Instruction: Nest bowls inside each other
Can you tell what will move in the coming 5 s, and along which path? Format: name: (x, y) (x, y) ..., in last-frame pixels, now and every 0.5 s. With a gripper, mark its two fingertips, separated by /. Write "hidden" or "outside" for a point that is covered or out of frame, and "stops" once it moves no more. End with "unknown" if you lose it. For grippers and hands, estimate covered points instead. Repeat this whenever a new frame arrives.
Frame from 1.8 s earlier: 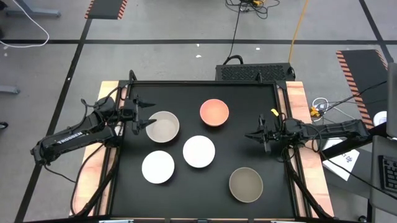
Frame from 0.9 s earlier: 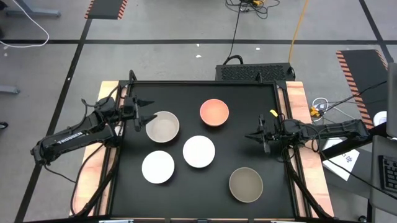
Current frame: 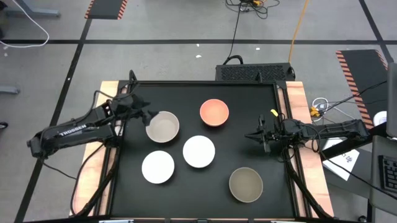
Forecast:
left gripper: (151, 103)/(159, 112) (148, 110)/(156, 118) (147, 114)/(156, 121) (148, 116)/(156, 123) (148, 117)/(156, 124) (148, 117)/(156, 124) (149, 119)/(155, 124) (151, 121)/(154, 123) (151, 120)/(153, 122) stops

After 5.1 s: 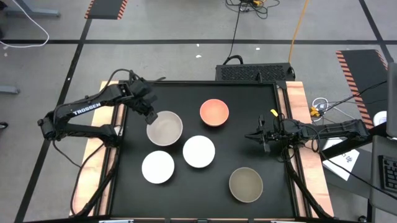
light beige bowl: (164, 129) (166, 127) (169, 125) (175, 134) (182, 141) (190, 147) (199, 148) (199, 148) (199, 149) stops
left gripper: (150, 118)/(152, 120) (151, 115)/(152, 117) (153, 113)/(155, 115) (162, 120)/(164, 121) (170, 125)/(172, 127) (179, 130)/(181, 132) (189, 129)/(191, 131) (190, 129)/(192, 131) (191, 131)/(193, 133) (192, 132)/(194, 135) (193, 134)/(194, 136)

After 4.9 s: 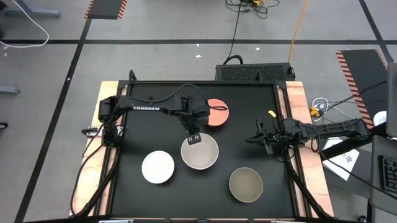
left gripper: (193, 134)/(194, 136) (194, 134)/(195, 137) (192, 133)/(197, 139) (189, 128)/(195, 135) (185, 123)/(193, 130) (186, 123)/(188, 135) (177, 121)/(177, 133) (161, 116)/(161, 127) (151, 115)/(152, 124) (151, 118)/(154, 127) (155, 121)/(156, 130)

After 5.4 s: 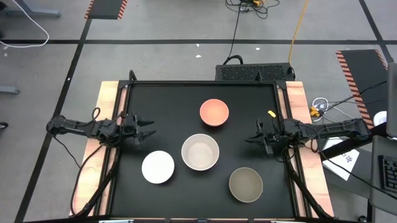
pink bowl: (214, 113) (214, 113) (214, 113) (214, 113) (214, 113) (214, 113) (214, 113) (218, 117) (219, 116) (221, 114) (230, 124)
right gripper: (244, 139)/(244, 141) (245, 117)/(244, 123) (247, 107)/(242, 113) (243, 101)/(237, 108) (234, 98)/(229, 105) (227, 102)/(223, 109) (226, 106)/(222, 112) (226, 107)/(223, 111) (223, 104)/(221, 106) (223, 99)/(222, 101) (232, 109)/(231, 111)

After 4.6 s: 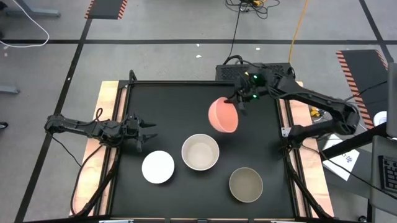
light beige bowl: (200, 152) (200, 152) (200, 152) (200, 152) (200, 152) (200, 152) (200, 152) (201, 152) (204, 152) (207, 151) (208, 151)
pink bowl: (223, 115) (231, 126) (237, 134) (231, 137) (226, 139) (220, 142) (211, 142) (205, 149) (207, 150) (210, 150) (211, 150)
right gripper: (225, 100)/(224, 102) (233, 111)/(233, 113) (238, 118)/(238, 120) (231, 121)/(231, 123) (225, 123)/(225, 125) (219, 126)/(219, 128) (209, 126)/(209, 128) (202, 133)/(202, 135) (204, 133)/(203, 136) (207, 133)/(206, 136) (208, 133)/(208, 136)

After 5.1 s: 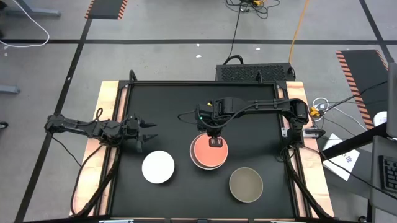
left gripper: (157, 125)/(158, 134) (158, 126)/(158, 135) (158, 126)/(159, 135) (157, 123)/(159, 133) (157, 122)/(159, 131) (157, 122)/(159, 131) (157, 122)/(159, 131) (157, 122)/(159, 131) (157, 123)/(158, 133) (158, 131)/(157, 141) (159, 142)/(156, 152)
right gripper: (208, 133)/(208, 136) (206, 131)/(205, 138) (205, 126)/(205, 133) (219, 126)/(220, 132) (239, 132)/(239, 135) (245, 136)/(245, 138) (247, 139)/(247, 140) stops

